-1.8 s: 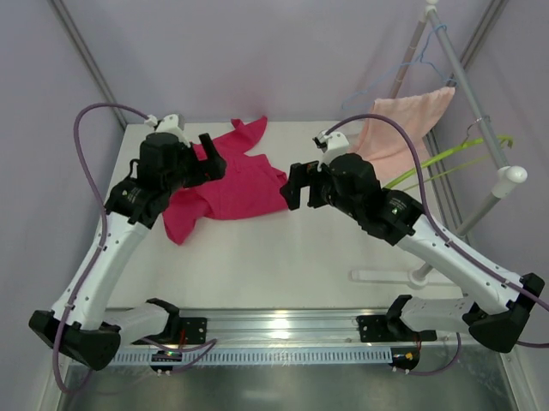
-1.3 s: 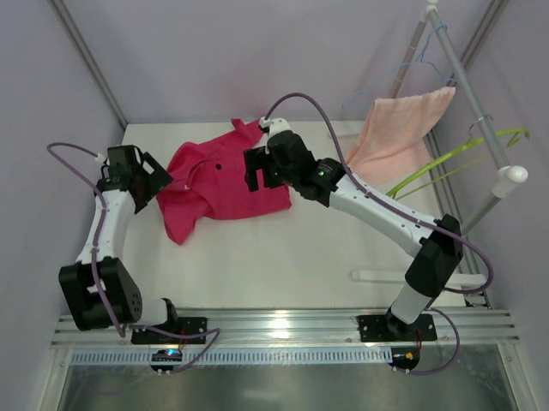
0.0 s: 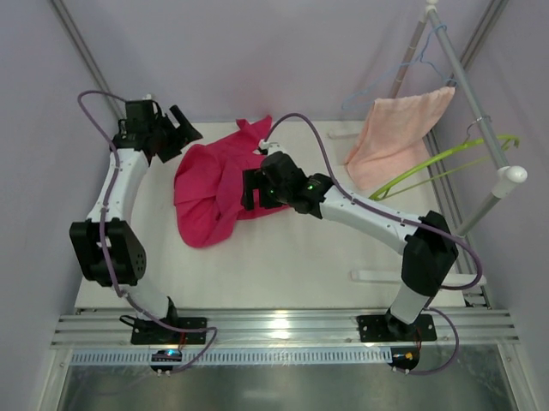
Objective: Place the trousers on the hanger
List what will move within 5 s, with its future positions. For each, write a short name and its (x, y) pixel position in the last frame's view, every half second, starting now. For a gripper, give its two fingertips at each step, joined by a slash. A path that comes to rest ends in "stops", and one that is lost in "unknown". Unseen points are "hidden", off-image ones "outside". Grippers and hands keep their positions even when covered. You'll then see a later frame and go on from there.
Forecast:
magenta trousers: (226, 184) (227, 184) (211, 159) (222, 172) (233, 194) (240, 216) (249, 225) (250, 226) (250, 226) (247, 226) (244, 226)
robot's left gripper: (183, 152)/(202, 137) (190, 166)/(204, 157) (146, 129)/(146, 129) (97, 99)/(97, 99) (130, 160)/(130, 160) (132, 174)/(132, 174) (127, 185)/(127, 185) (123, 189)/(123, 189) (121, 190)/(121, 190) (121, 189)/(121, 189) (117, 195)/(117, 195)
robot's right gripper: (243, 202)/(269, 198) (232, 198)/(254, 197) (268, 159)/(268, 159) (322, 104)/(322, 104) (277, 171)/(277, 171) (305, 273)/(316, 268) (280, 198)/(300, 191) (292, 196)/(307, 187) (302, 210)/(316, 202) (299, 204)/(299, 204) (269, 326)/(269, 325)

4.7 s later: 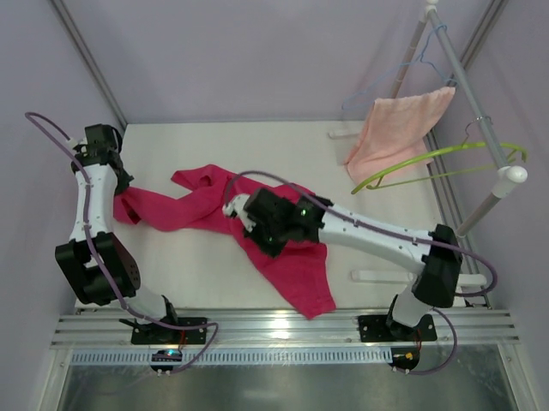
magenta trousers: (244, 225) (243, 226) (243, 226) (243, 227) (243, 235) (247, 265) (248, 272) (248, 272) (247, 266) (246, 235) (243, 235)
robot's left gripper: (118, 192)/(118, 192) (117, 196)/(117, 196) (122, 195)/(122, 195) (125, 196)/(125, 196) (122, 193)/(122, 193) (146, 186)/(163, 177) (183, 175)/(203, 165) (206, 193)/(225, 183) (208, 183)/(208, 183) (167, 174)/(167, 174) (140, 173)/(140, 173)
robot's right gripper: (264, 251)/(264, 251) (256, 334)/(256, 332) (261, 244)/(277, 227) (280, 262)/(284, 255) (226, 328)/(226, 326) (253, 295)/(265, 282) (299, 250)/(315, 245) (295, 220)/(309, 213) (298, 200)/(298, 200) (260, 157)/(261, 156) (257, 178)/(272, 172)

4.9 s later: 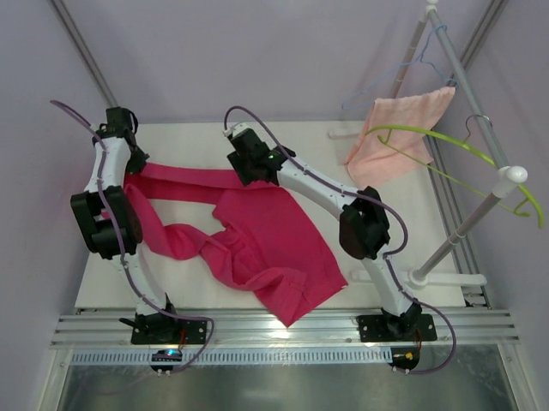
magenta trousers: (243, 235) (243, 235) (243, 235) (243, 235) (243, 235) (245, 229) (256, 208) (262, 195) stops
robot's left gripper: (140, 171)/(140, 171) (146, 178)/(146, 178) (154, 179)/(154, 179) (154, 180)/(154, 180) (155, 180)/(155, 179) (156, 183)/(157, 183) (143, 160)/(143, 160) (143, 160)/(144, 159) (129, 161)/(147, 148) (134, 203)/(154, 189) (137, 212)/(155, 195)
robot's right gripper: (247, 175)/(262, 166) (315, 222)/(329, 224) (313, 235)/(325, 239) (308, 237)/(318, 240) (313, 239)/(323, 241) (318, 235)/(318, 235) (327, 164)/(327, 164) (319, 137)/(322, 135) (290, 169)/(304, 166) (277, 245)/(285, 236) (280, 253)/(286, 245)

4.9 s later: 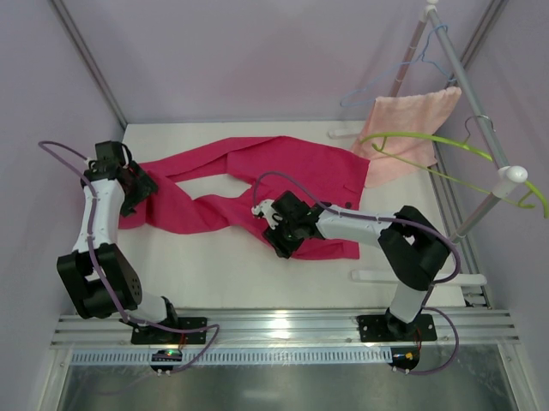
magenta trousers: (263, 193) (268, 193) (268, 196) (269, 198) (262, 201) (245, 208) (246, 214) stops
robot's left gripper: (136, 210)/(155, 194) (134, 219)/(152, 203) (118, 230)/(135, 213) (138, 237)/(154, 217) (148, 223)/(149, 221) (98, 189)/(98, 189) (95, 216)/(96, 216) (95, 195)/(119, 182) (157, 235)/(175, 221) (147, 248)/(165, 235) (134, 255)/(151, 242)
robot's right gripper: (279, 255)/(286, 244) (311, 251)/(311, 251) (322, 254)/(323, 253) (321, 255)/(321, 254) (320, 253)/(320, 253) (323, 261)/(324, 261) (309, 274)/(317, 269) (282, 219)/(296, 214) (294, 219)/(304, 215) (298, 228)/(310, 223) (302, 257)/(313, 252)

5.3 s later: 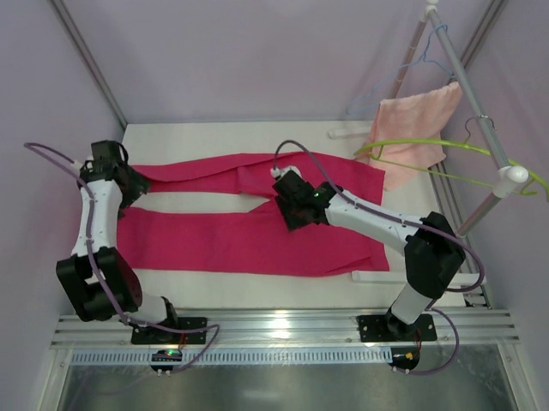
magenta trousers: (245, 219) (245, 219) (245, 219) (245, 218) (244, 216) (243, 214) stops
robot's left gripper: (125, 214)/(144, 194) (139, 191)/(155, 175) (138, 195)/(151, 185) (138, 191)/(152, 182) (131, 173)/(143, 166) (135, 167)/(135, 167) (133, 151)/(133, 151) (128, 142)/(137, 135) (137, 141)/(152, 134) (156, 149)/(166, 146) (167, 172)/(177, 167)
robot's right gripper: (292, 224)/(304, 218) (280, 155)/(290, 148) (275, 161)/(285, 154) (276, 165)/(286, 158) (277, 165)/(288, 159) (278, 165)/(288, 159) (275, 159)/(286, 154) (278, 162)/(289, 157) (278, 167)/(289, 162) (275, 176)/(286, 171) (275, 201)/(284, 196)

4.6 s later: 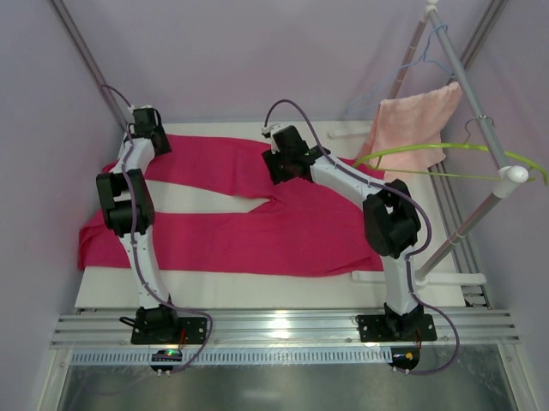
magenta trousers: (241, 209) (245, 211) (249, 214) (251, 215) (251, 215) (250, 214) stops
robot's left gripper: (157, 154)/(167, 150) (167, 172)/(178, 167) (185, 176)/(195, 171) (175, 168)/(186, 165) (170, 164)/(182, 162) (171, 162)/(171, 162) (119, 143)/(137, 139) (153, 156)/(174, 150) (163, 201)/(184, 190) (191, 232)/(211, 222) (201, 208)/(221, 198)
robot's right gripper: (272, 179)/(283, 174) (277, 202)/(284, 198) (298, 209)/(298, 209) (303, 211)/(303, 211) (303, 211)/(303, 211) (303, 211)/(303, 211) (302, 212)/(302, 212) (287, 212)/(288, 212) (285, 212)/(296, 209) (310, 229)/(321, 230) (299, 224)/(309, 223)

